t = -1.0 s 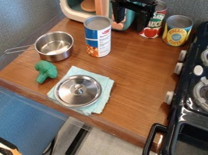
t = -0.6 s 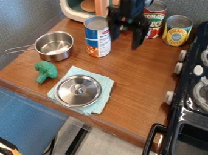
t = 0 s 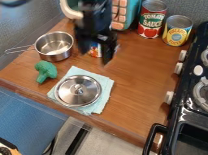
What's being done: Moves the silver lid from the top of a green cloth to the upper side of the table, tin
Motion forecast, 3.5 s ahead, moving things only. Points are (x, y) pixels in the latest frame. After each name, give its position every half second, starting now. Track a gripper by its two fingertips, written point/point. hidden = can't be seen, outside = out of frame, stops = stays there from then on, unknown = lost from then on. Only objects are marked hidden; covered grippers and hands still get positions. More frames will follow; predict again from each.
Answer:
silver lid: (78, 91) (78, 91) (78, 91) (86, 79) (94, 67) (137, 54) (146, 57) (143, 55)
black robot gripper: (83, 54)/(105, 64) (68, 73)/(87, 85) (67, 83)/(82, 94) (79, 74)/(90, 82) (91, 66)/(99, 70) (132, 54)/(140, 56) (142, 57)/(149, 59) (139, 55)/(145, 57)

